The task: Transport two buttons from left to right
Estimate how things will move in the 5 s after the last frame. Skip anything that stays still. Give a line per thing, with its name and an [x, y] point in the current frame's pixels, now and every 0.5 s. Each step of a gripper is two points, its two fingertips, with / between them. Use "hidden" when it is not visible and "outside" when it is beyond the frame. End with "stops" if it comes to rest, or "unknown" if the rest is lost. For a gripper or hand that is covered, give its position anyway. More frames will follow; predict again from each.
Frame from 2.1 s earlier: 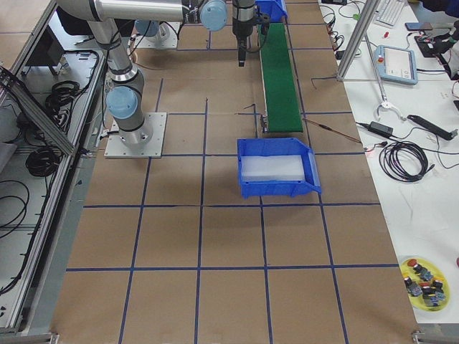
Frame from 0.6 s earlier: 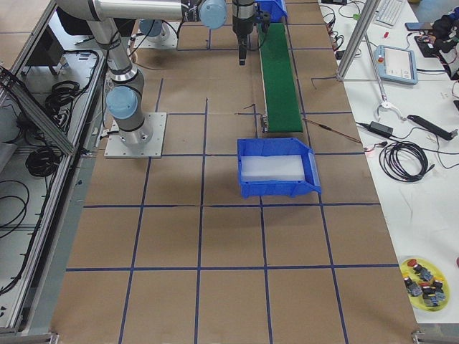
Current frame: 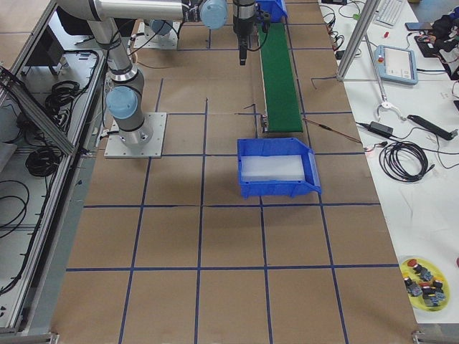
robot's left gripper: outside outside outside outside outside outside/[249, 6] [248, 5]/[248, 12] [248, 7]/[248, 13] [248, 8]/[248, 11] outside outside

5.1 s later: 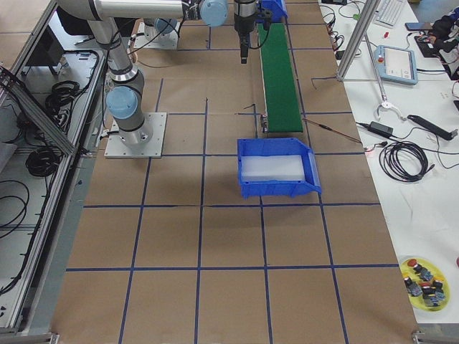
yellow-capped push button: hidden hidden hidden [276, 17] [275, 27] [274, 31] [274, 33] [273, 36] [274, 39] [274, 42] [274, 44]
robot's left gripper: outside outside [274, 5]/[275, 9] [275, 23]/[276, 27] [272, 30]/[273, 34] [271, 31]/[272, 35] [272, 23]/[275, 32] [271, 3]/[274, 11] outside outside outside

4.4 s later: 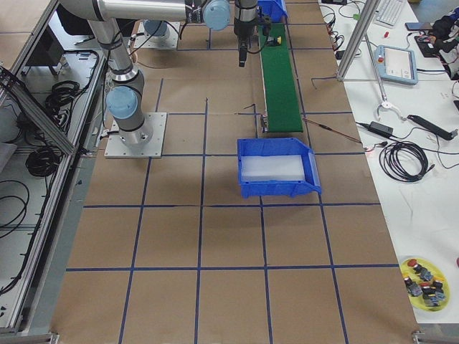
yellow-capped push button: [274, 41] [274, 44] [275, 47] [275, 49] [276, 52] [276, 55] [277, 58] [277, 61] [277, 64] [278, 67] [279, 70]
robot's left gripper: outside outside outside outside outside/[266, 7] [265, 4]/[266, 11] [266, 7]/[266, 11] [266, 0]/[266, 3] outside outside [271, 9]/[272, 12]
robot's right gripper: [241, 53]/[241, 66] [242, 54]/[242, 67] [252, 58]/[252, 72] [260, 61]/[260, 75] [265, 64]/[266, 79] [267, 66]/[268, 81] [268, 68]/[269, 82] [269, 70]/[269, 84] [269, 70]/[270, 84] stops

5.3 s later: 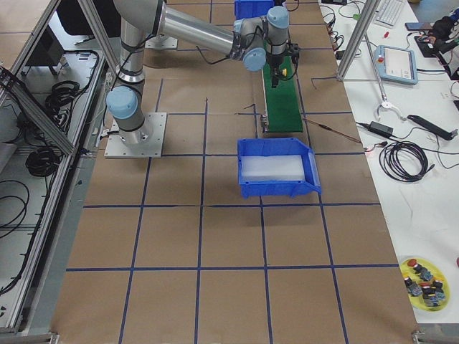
yellow-capped push button: [279, 72] [279, 75] [279, 78] [280, 82] [280, 86] [281, 89] [282, 93] [282, 97] [281, 107] [279, 119] [277, 131]
robot's left gripper: [275, 23]/[276, 26] [276, 30]/[276, 33] [276, 24]/[278, 30] [271, 2]/[272, 10] outside outside stops
robot's right gripper: [273, 73]/[274, 87] [277, 76]/[278, 90] [278, 79]/[279, 92] [279, 79]/[279, 93] [278, 80]/[279, 94] [279, 81]/[279, 95] [279, 86]/[279, 100] [280, 93]/[280, 106] [276, 100]/[276, 106] [280, 98]/[279, 105] [270, 127]/[271, 135]

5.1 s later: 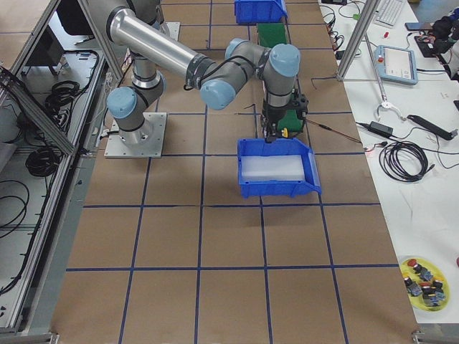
yellow-capped push button: [277, 133] [272, 147] [267, 162] [264, 165] [261, 167] stops
red-capped push button: hidden hidden [279, 62] [279, 65] [280, 68] [280, 71] [280, 74] [281, 78] [282, 82] [282, 85] [283, 88]
robot's right gripper: [268, 133]/[269, 141] [262, 158]/[263, 167] [258, 161]/[259, 170] [256, 164]/[257, 172] [254, 164]/[254, 173] [257, 158]/[258, 175] [276, 144]/[278, 164] [290, 116]/[292, 134] [290, 86]/[293, 103] [287, 74]/[290, 90] [282, 78]/[285, 93]

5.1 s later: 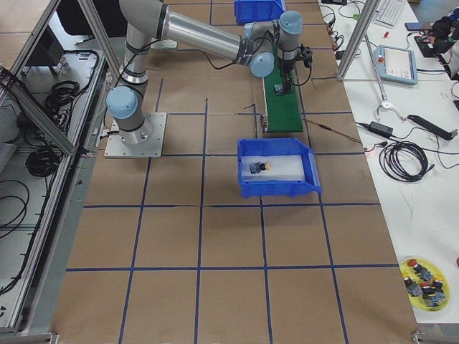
red-capped push button: [283, 89] [283, 92] [284, 96] [284, 100] [284, 103] [283, 106] [285, 113] [291, 125] [297, 137] [294, 150] [289, 164]
robot's right gripper: [282, 78]/[284, 93] [281, 82]/[283, 97] [280, 87]/[283, 102] [280, 91]/[282, 106] [281, 97]/[282, 111] [278, 106]/[278, 113] [278, 109]/[278, 115] [290, 113]/[291, 120] [292, 137]/[293, 145] [287, 157]/[288, 166] [281, 164]/[283, 172]

